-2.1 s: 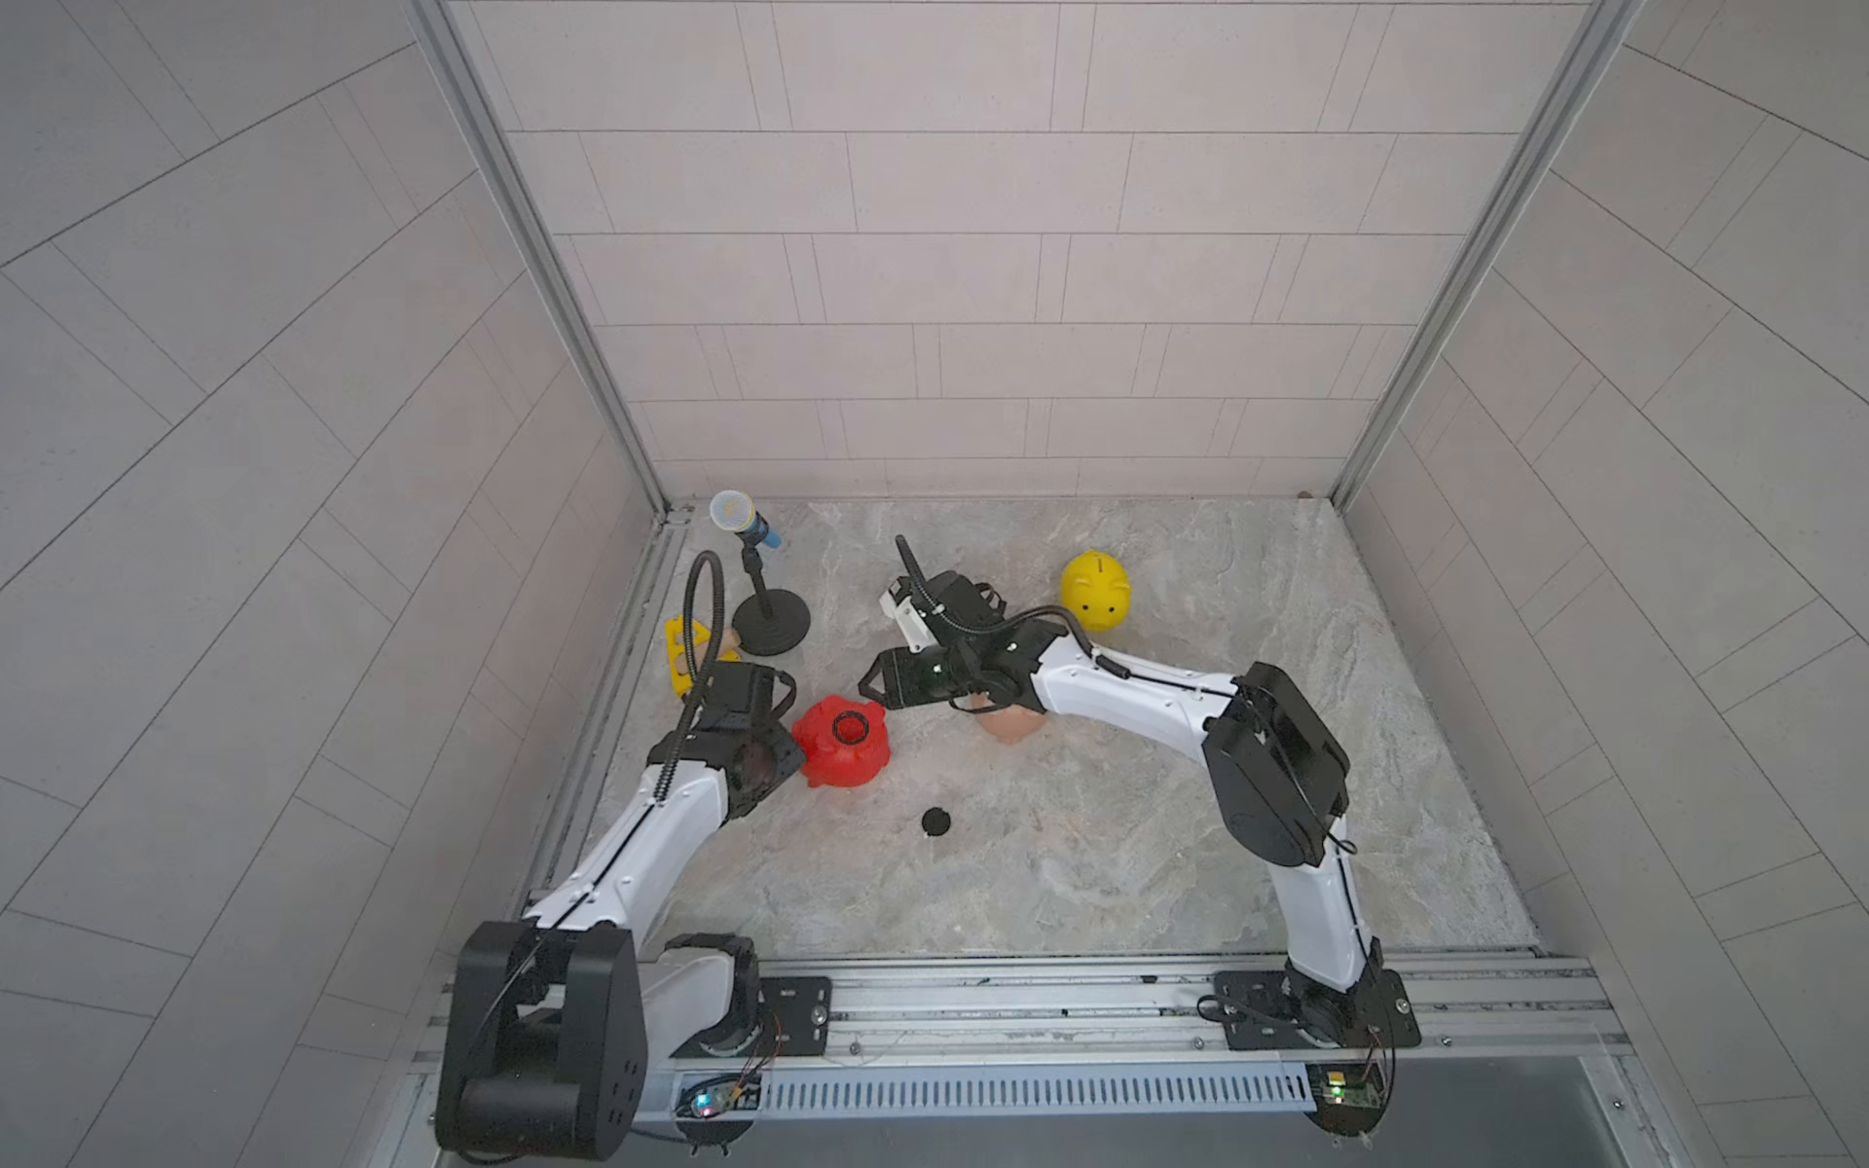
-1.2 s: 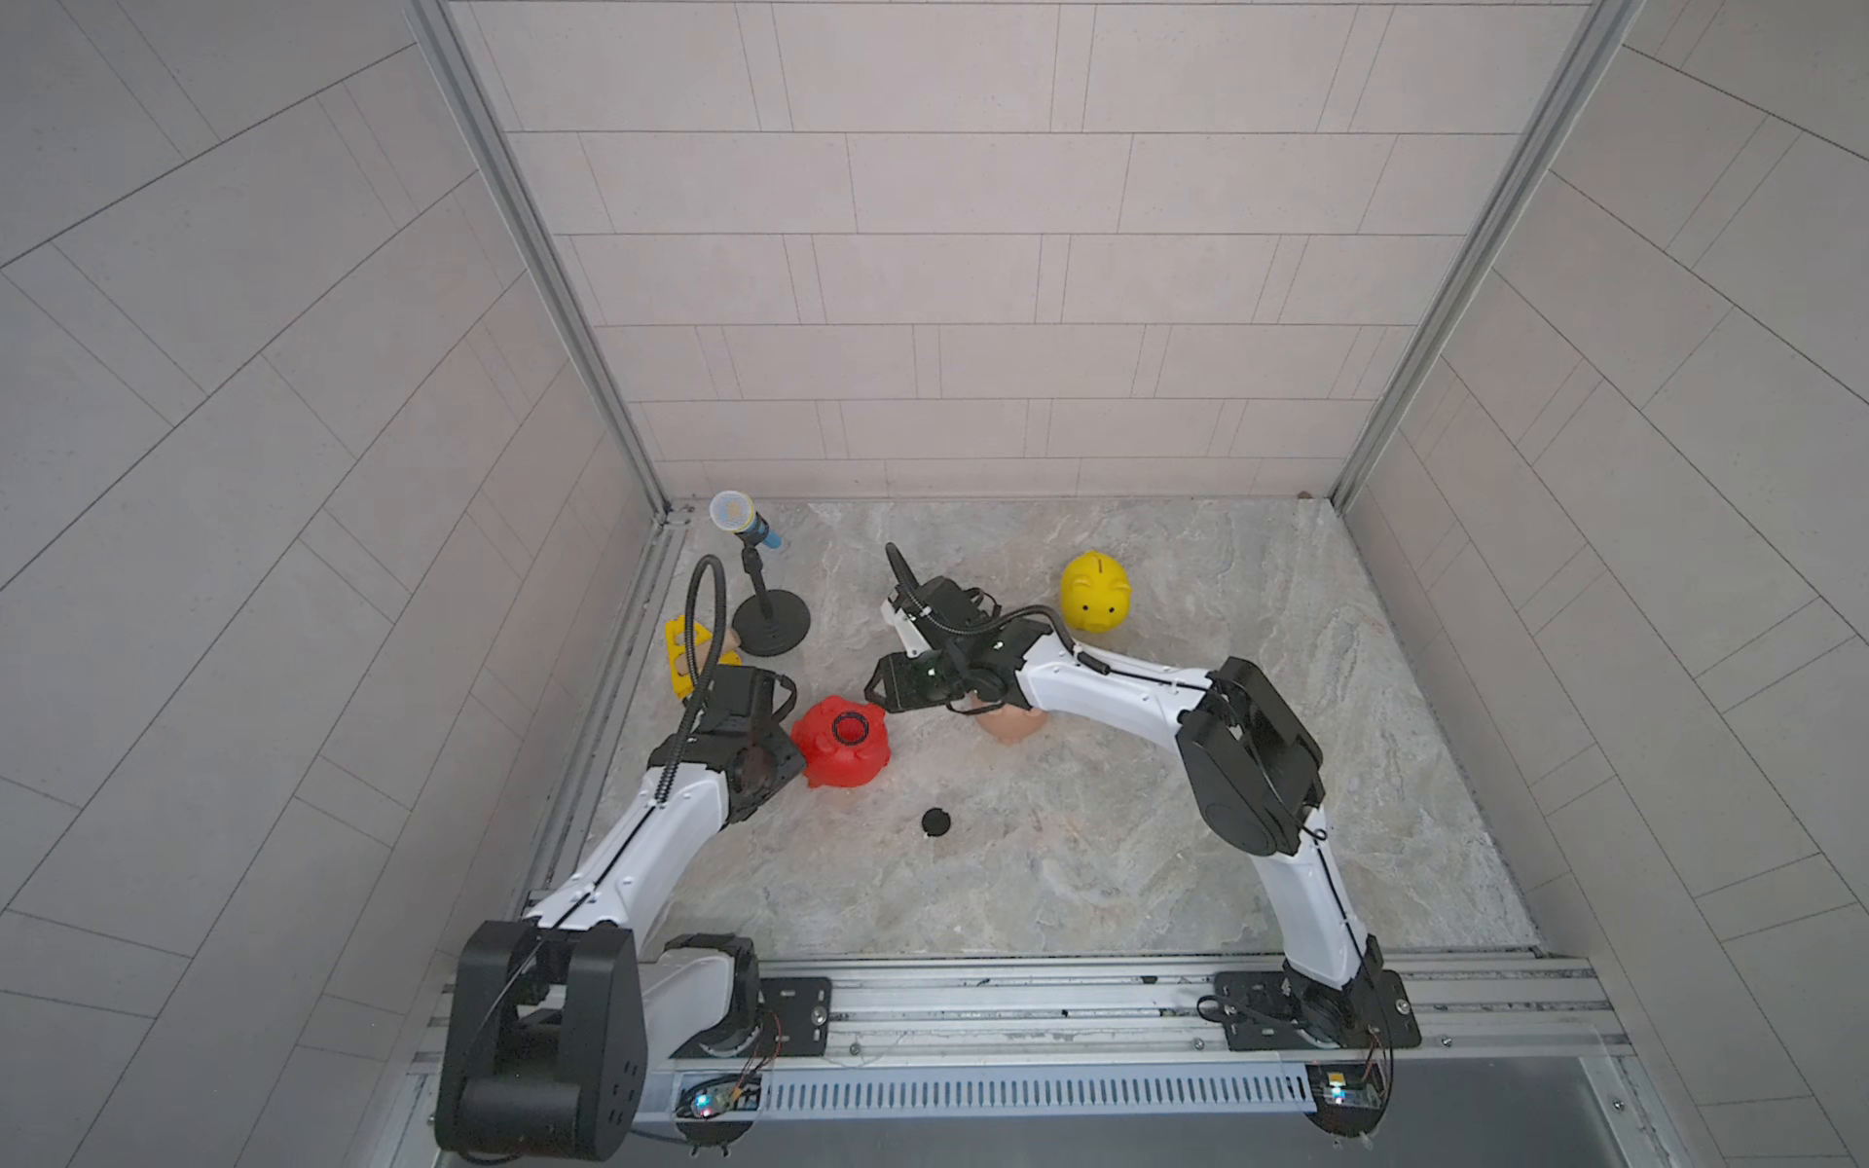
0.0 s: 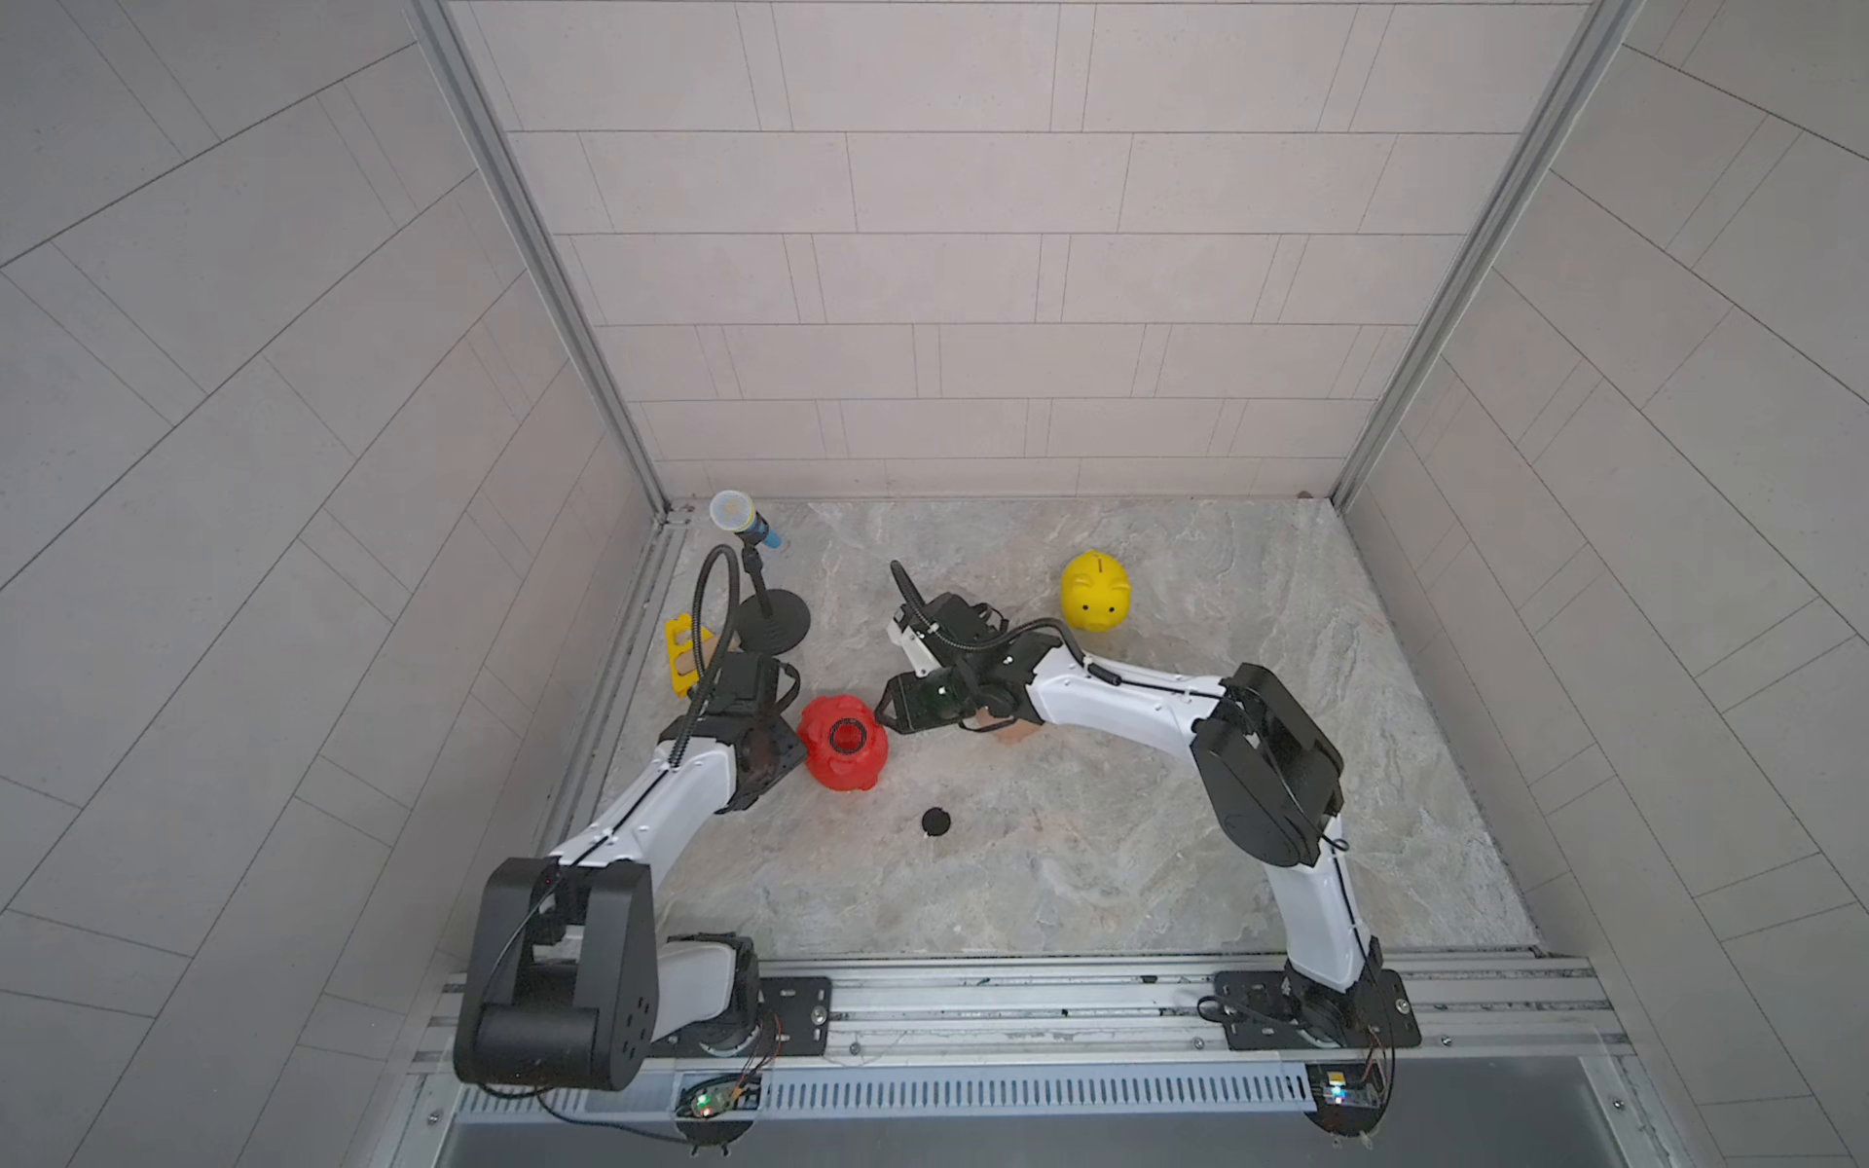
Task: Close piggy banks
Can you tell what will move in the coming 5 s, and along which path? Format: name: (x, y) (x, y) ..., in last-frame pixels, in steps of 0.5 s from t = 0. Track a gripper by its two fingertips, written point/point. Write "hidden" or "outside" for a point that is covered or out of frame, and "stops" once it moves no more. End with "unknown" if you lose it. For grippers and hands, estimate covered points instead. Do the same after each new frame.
left gripper: (800, 762)/(789, 730) (800, 749)/(789, 720) (803, 738)/(789, 711) (799, 734)/(785, 707) (794, 731)/(780, 703) (782, 736)/(768, 702) (760, 750)/(745, 706) (742, 762)/(728, 710) stops
right gripper: (885, 727)/(876, 710) (894, 736)/(885, 719) (896, 741)/(887, 723) (897, 743)/(888, 725) (897, 744)/(888, 726) (912, 759)/(901, 740) (950, 795)/(932, 772) (974, 825)/(953, 799) (946, 832)/(930, 811) stops

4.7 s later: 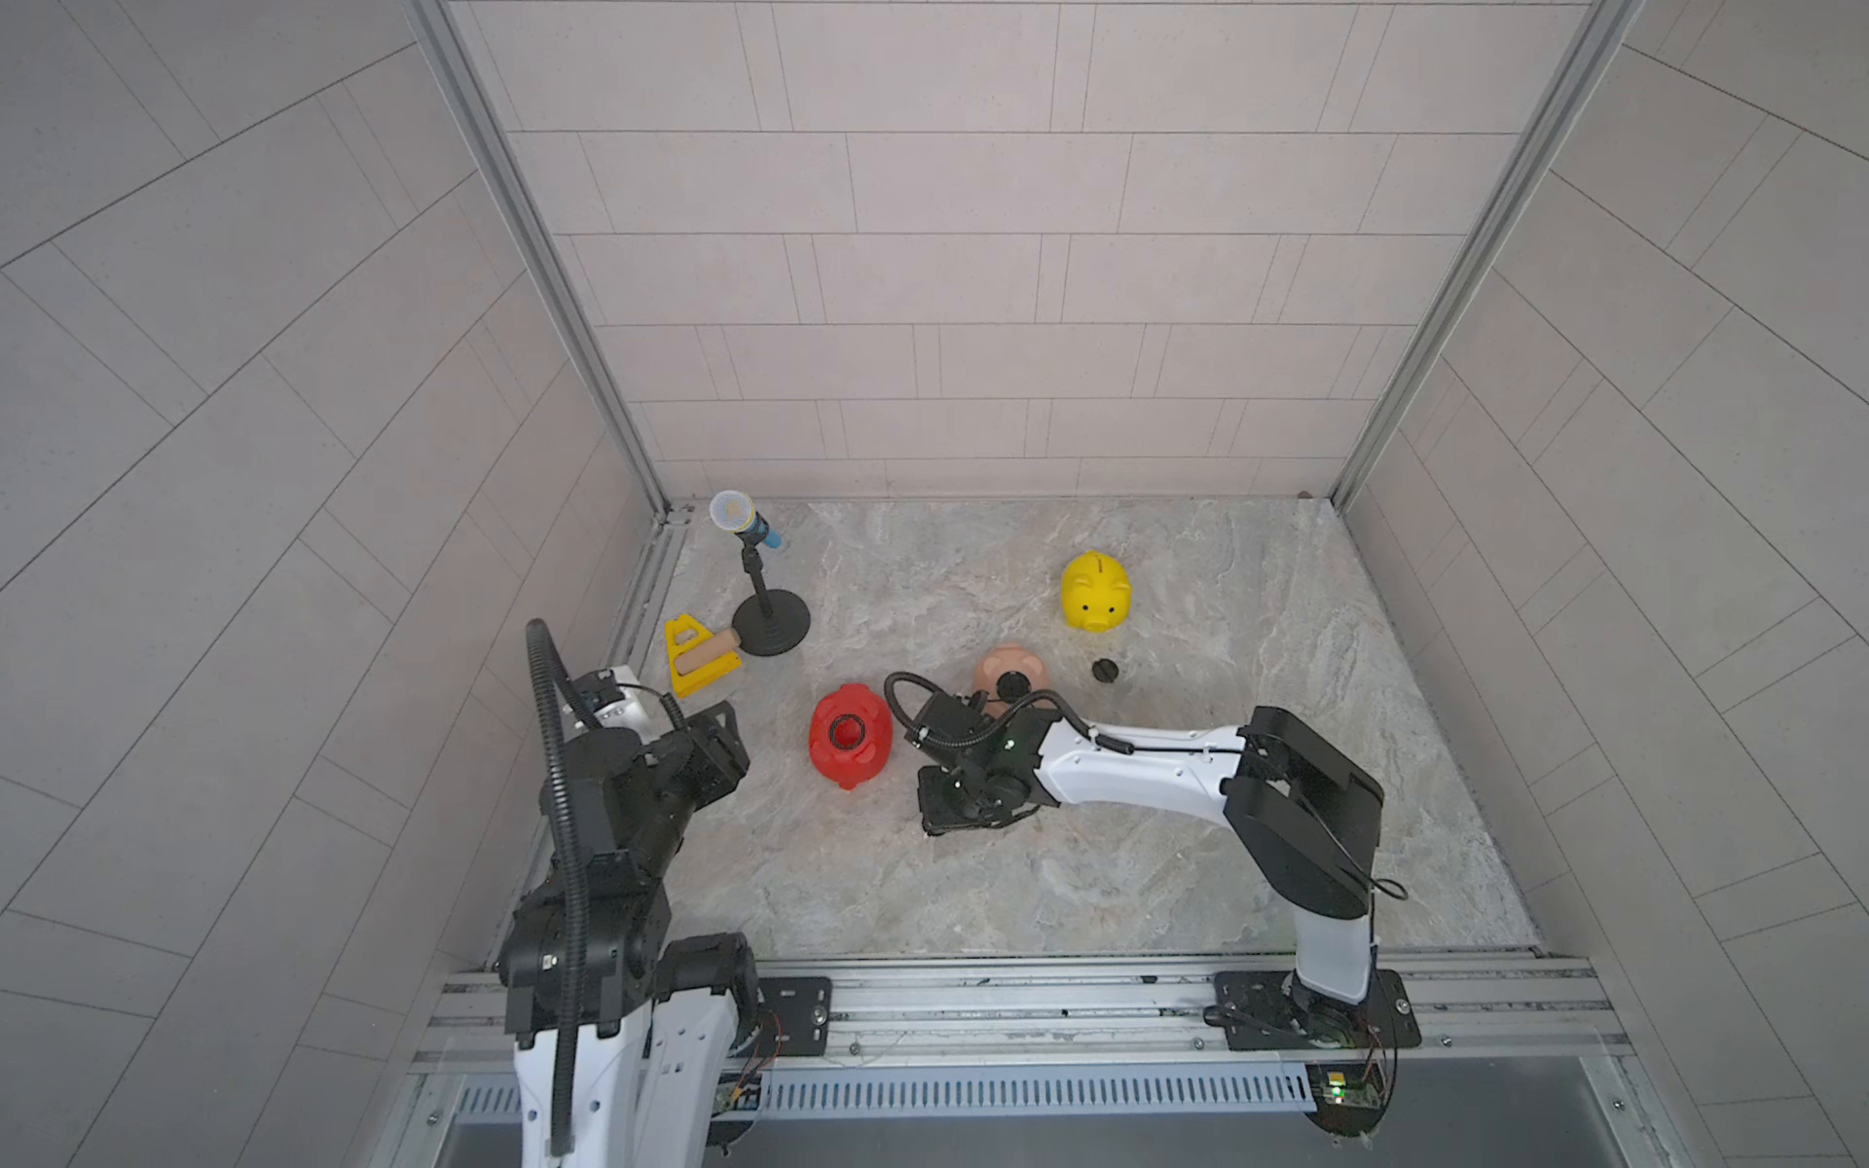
left gripper: (745, 762)/(730, 710) (745, 762)/(730, 710) (745, 762)/(730, 710) (745, 762)/(730, 710) (745, 762)/(730, 710) (748, 759)/(732, 706) (763, 745)/(748, 699) (790, 722)/(780, 692) (803, 716)/(799, 693) (809, 721)/(810, 697) (809, 731)/(815, 704)
right gripper: (943, 835)/(923, 821) (943, 835)/(923, 821) (940, 835)/(923, 821) (955, 838)/(939, 827) (967, 841)/(952, 832) (979, 839)/(964, 831) (988, 819)/(973, 809) (956, 780)/(944, 766) (898, 758)/(890, 741) (863, 750)/(857, 732) (854, 748)/(848, 730)

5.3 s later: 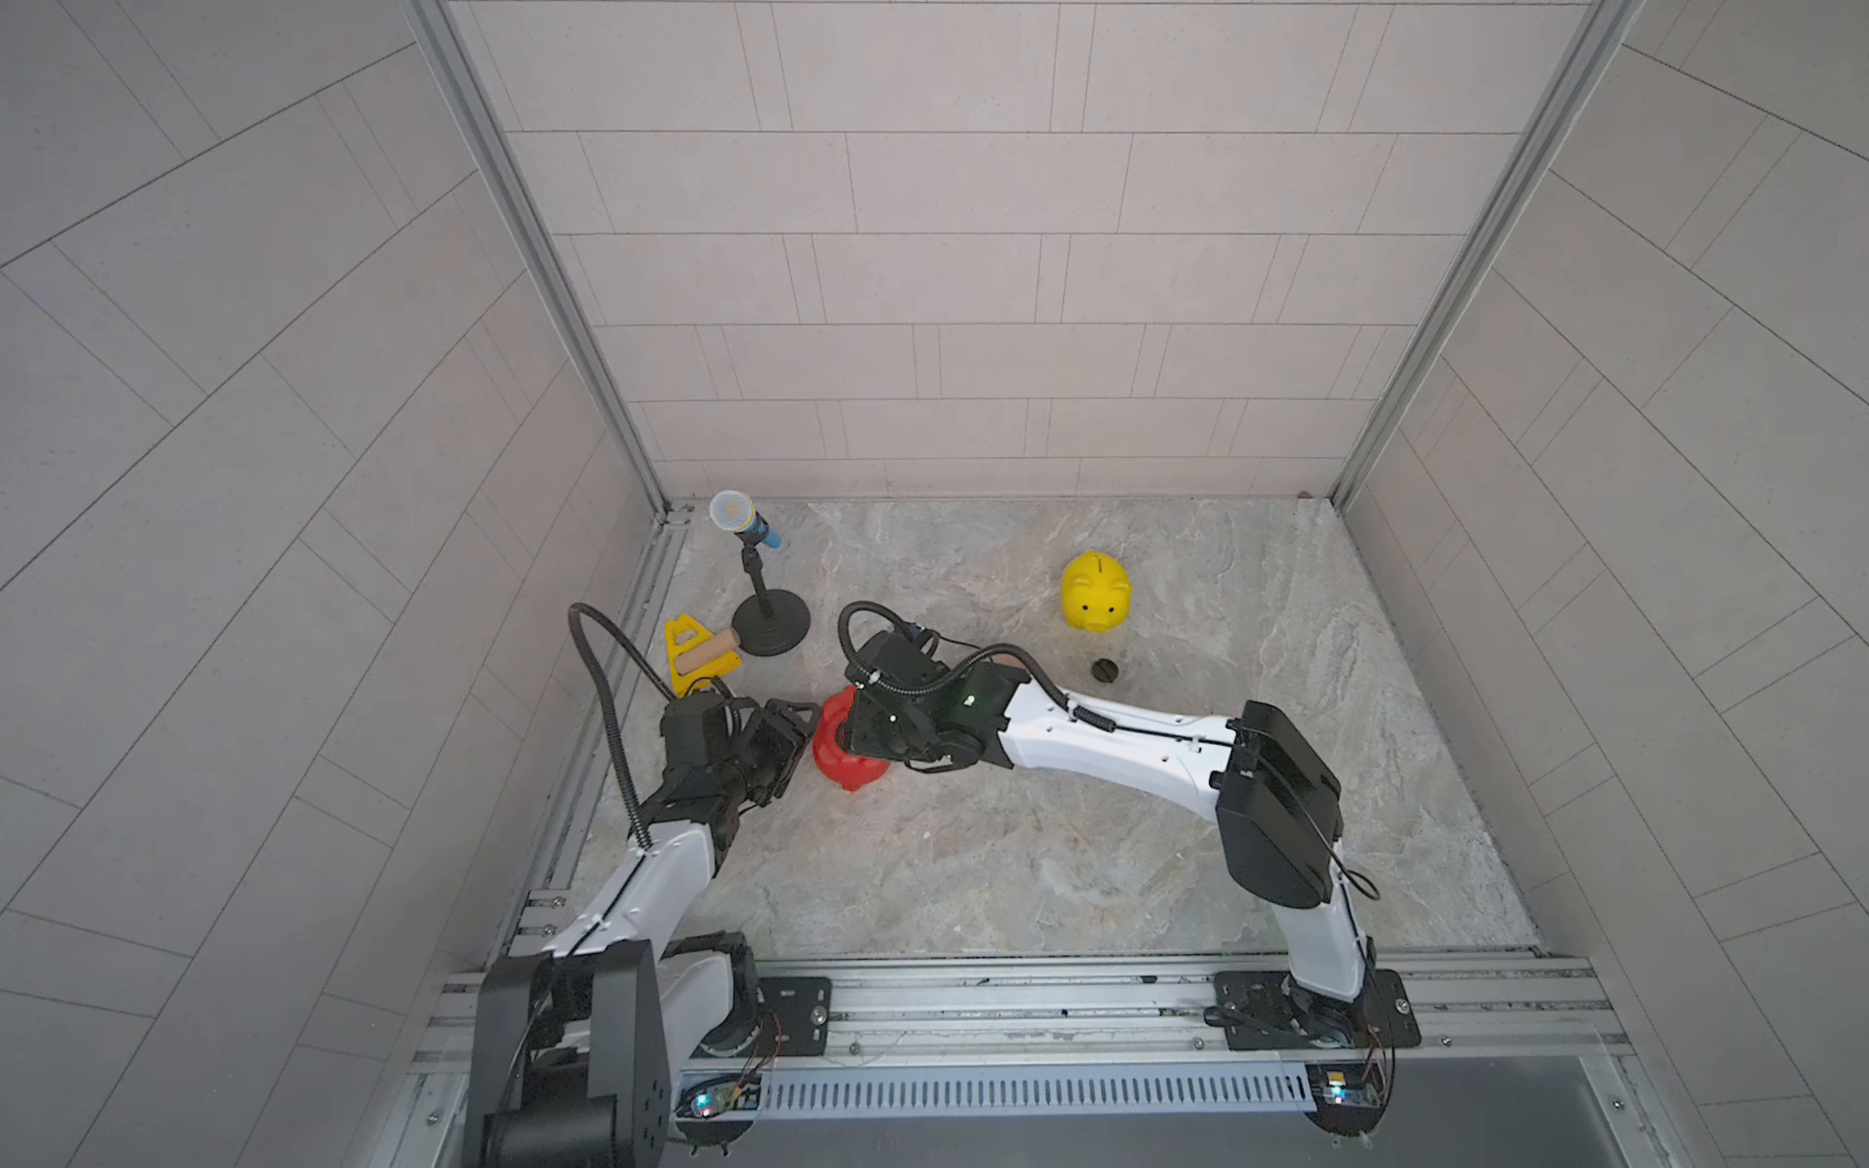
left gripper: (809, 733)/(815, 707) (810, 736)/(817, 711) (812, 738)/(820, 715) (812, 739)/(821, 715) (814, 746)/(823, 722) (815, 748)/(823, 724) (814, 743)/(823, 719) (811, 714)/(819, 684) (826, 707)/(828, 671) (823, 708)/(837, 665) (823, 715)/(847, 663)

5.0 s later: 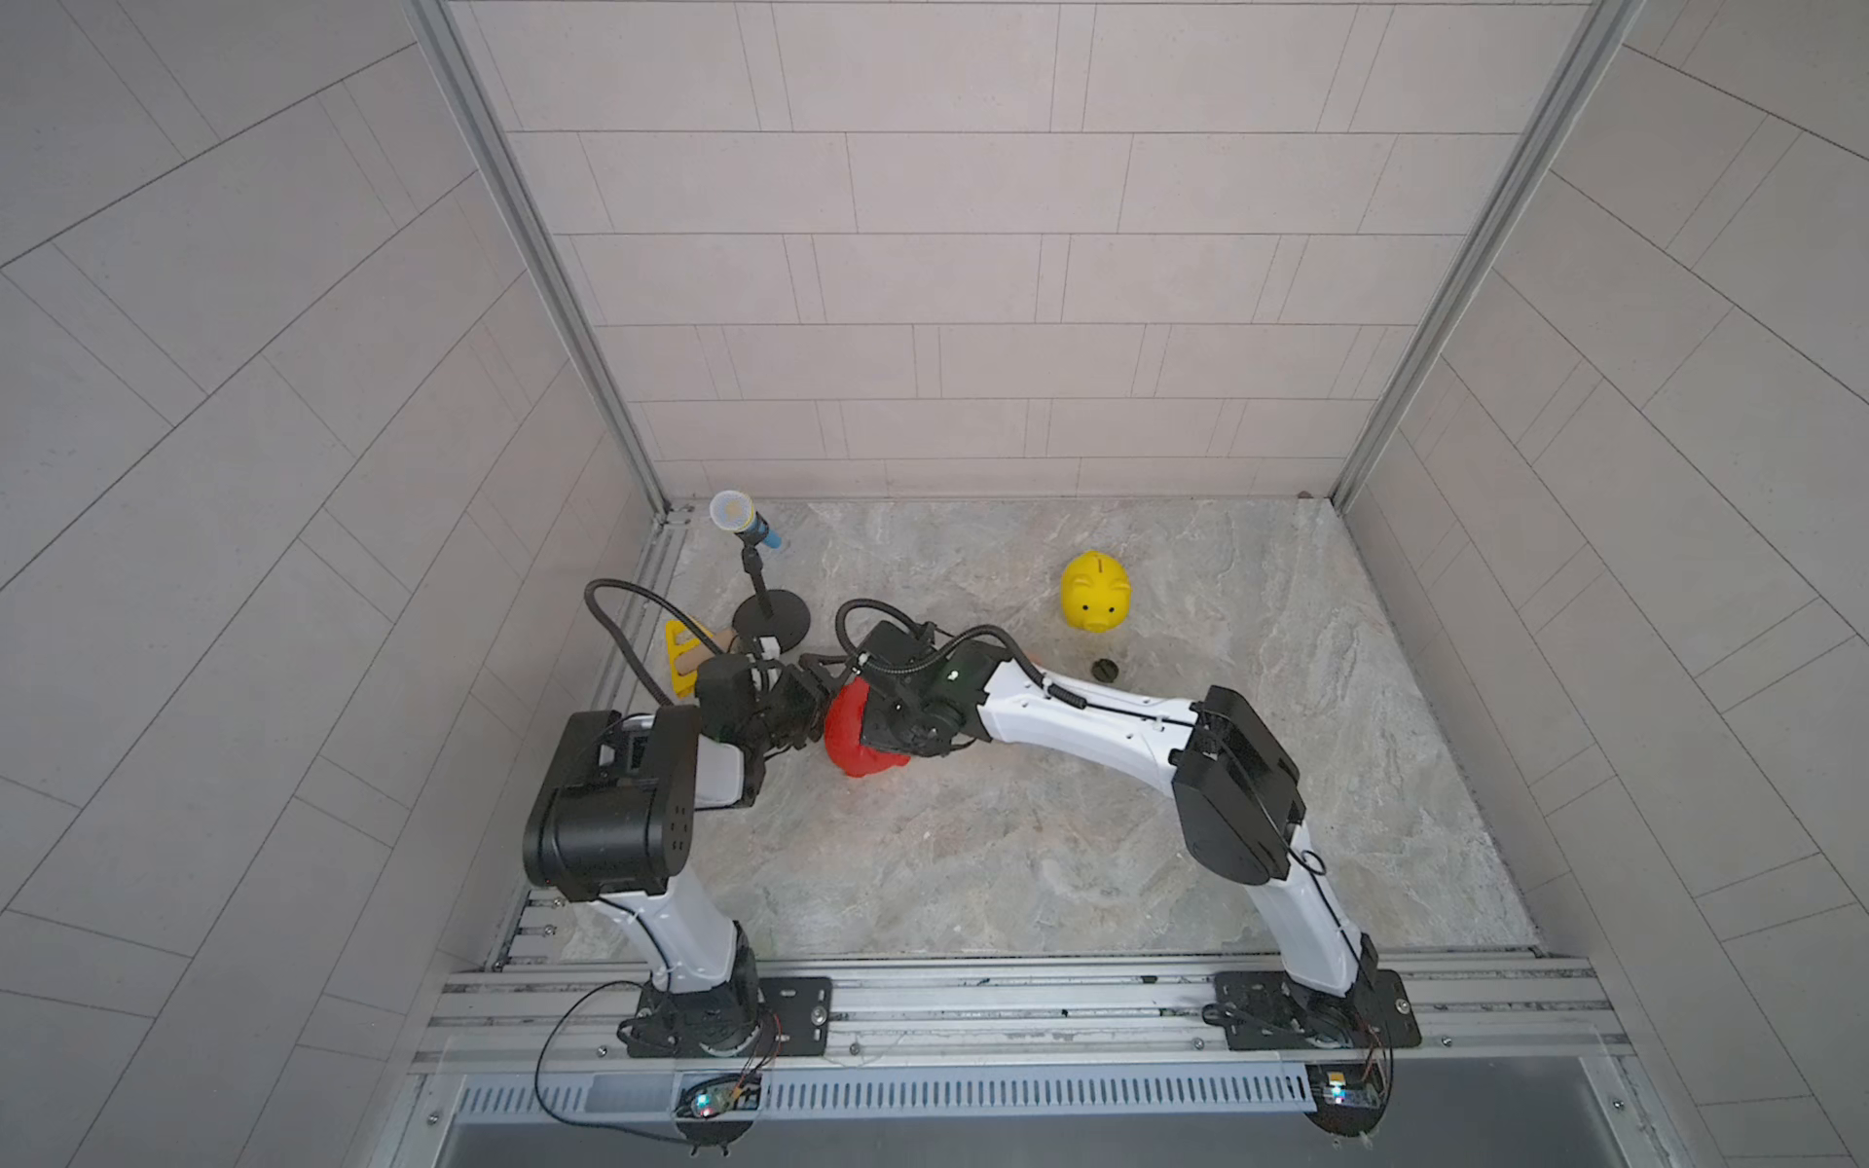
red piggy bank: (864, 727) (876, 721) (876, 721) (877, 717) (879, 713) (880, 710) (885, 710) (890, 710) (898, 710) stops
left gripper: (823, 715)/(847, 663) (826, 742)/(853, 675) (824, 744)/(853, 675) (822, 745)/(850, 676) (821, 745)/(847, 677) (821, 746)/(848, 677) (821, 750)/(850, 678) (824, 752)/(854, 682) (826, 760)/(863, 687) stops
right gripper: (870, 745)/(861, 727) (885, 739)/(876, 721) (882, 739)/(874, 721) (884, 735)/(876, 717) (888, 730)/(879, 713) (888, 726)/(880, 709) (891, 724)/(882, 707) (891, 724)/(883, 707) (895, 724)/(886, 707) (903, 722)/(891, 700) (932, 712)/(906, 672)

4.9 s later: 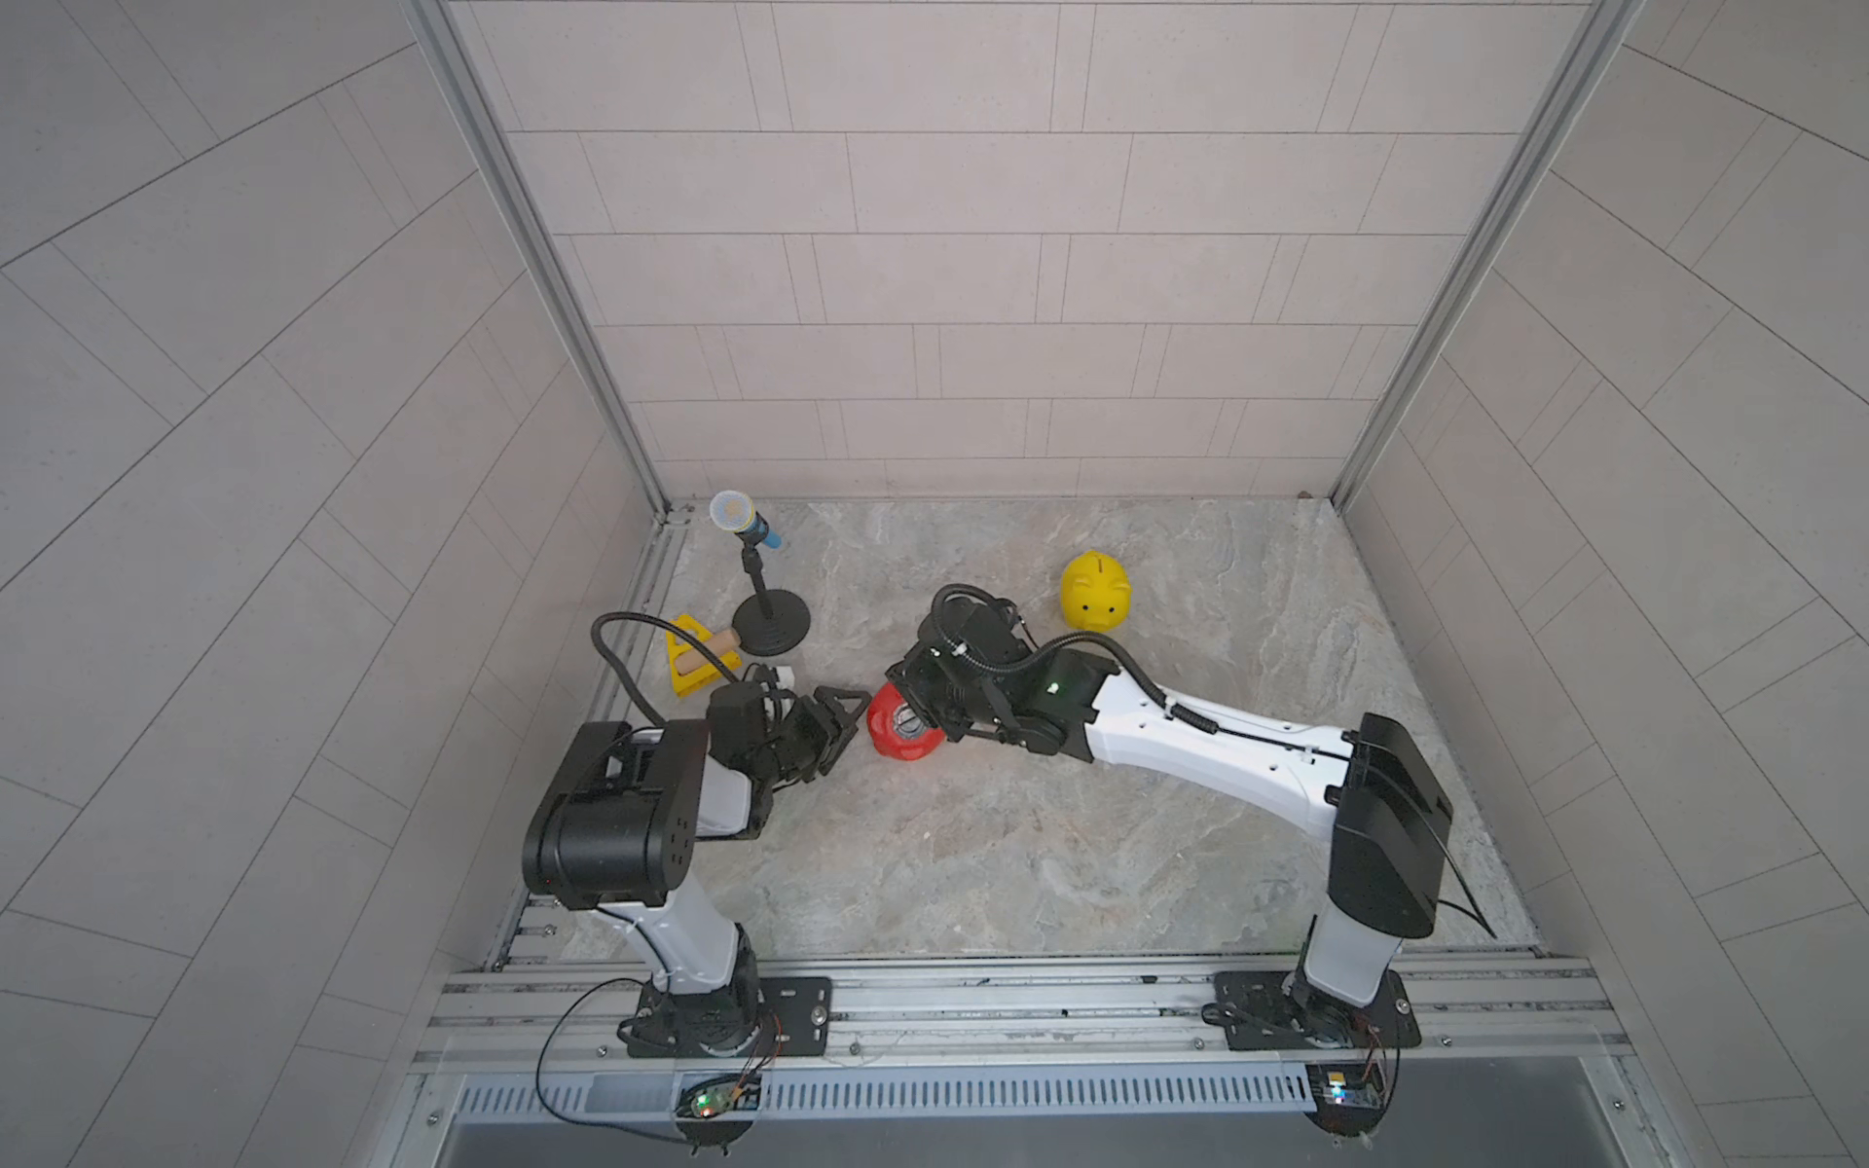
left gripper: (826, 768)/(867, 692) (803, 763)/(843, 692) (802, 724)/(805, 672) (797, 745)/(800, 687) (797, 746)/(800, 690) (823, 731)/(826, 678) (949, 651)/(958, 610) (1051, 595)/(1058, 564) (1095, 578)/(1104, 551) (1100, 586)/(1114, 560) (1105, 595)/(1123, 569)
right gripper: (917, 715)/(891, 675) (1008, 710)/(984, 669) (1148, 748)/(1121, 690) (1184, 793)/(1159, 726) (1190, 773)/(1169, 709) (1196, 759)/(1180, 699) (1203, 771)/(1194, 718) (1199, 779)/(1192, 727) stops

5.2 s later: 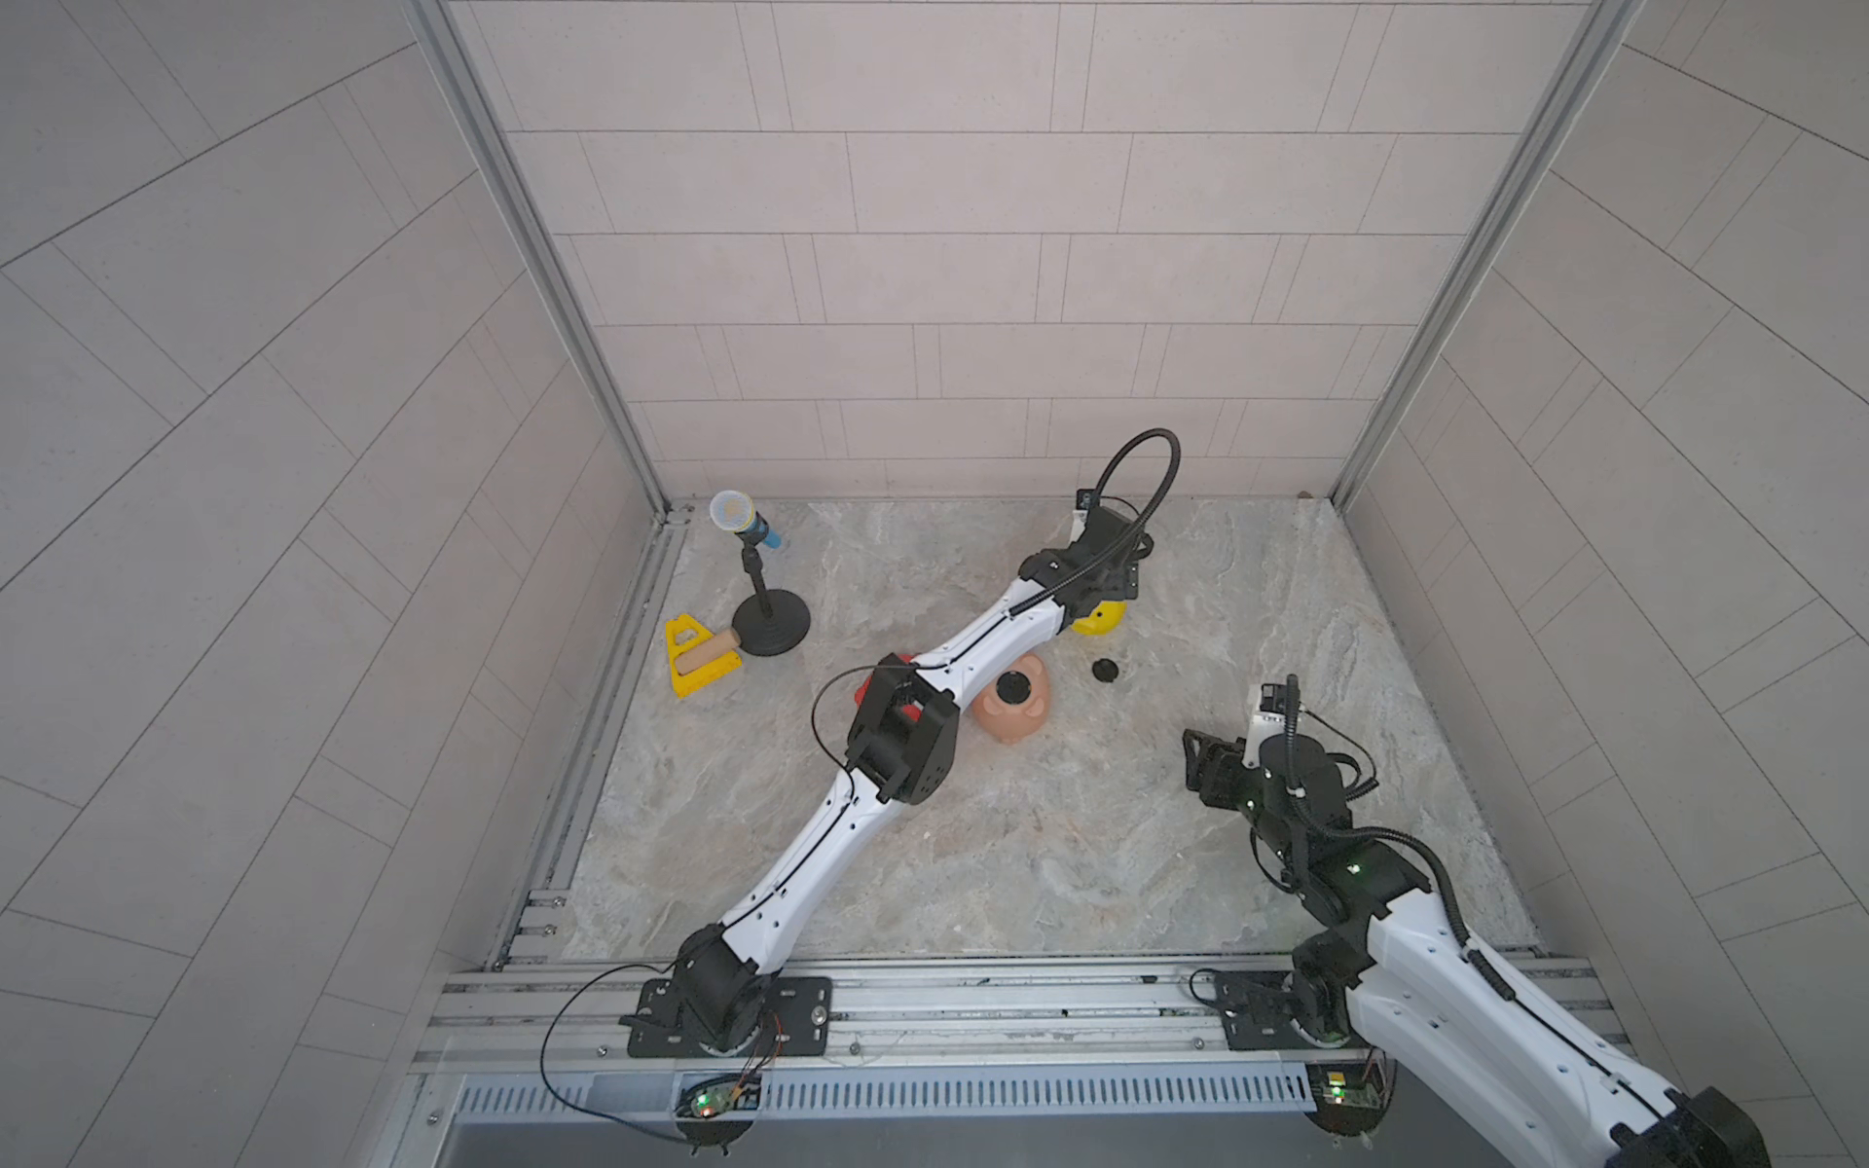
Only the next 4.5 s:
black round plug: (1104, 669) (1104, 669) (1110, 695) (1117, 714) (1124, 726) stops
yellow piggy bank: (1095, 599) (1116, 622) (1118, 660) (1128, 676) stops
left gripper: (1107, 599)/(1127, 572) (1127, 628)/(1151, 602) (1130, 660)/(1159, 637) (1138, 672)/(1168, 649) (1142, 681)/(1172, 659) (1139, 689)/(1164, 664) (1130, 698)/(1140, 659) (1127, 700)/(1129, 656) stops
right gripper: (1188, 783)/(1183, 733) (1194, 780)/(1188, 727) (1197, 780)/(1194, 727) (1197, 783)/(1194, 730) (1196, 784)/(1192, 731) (1194, 785)/(1188, 733) (1192, 783)/(1188, 733) (1206, 751)/(1202, 706) (1229, 698)/(1224, 660) (1218, 692)/(1203, 654)

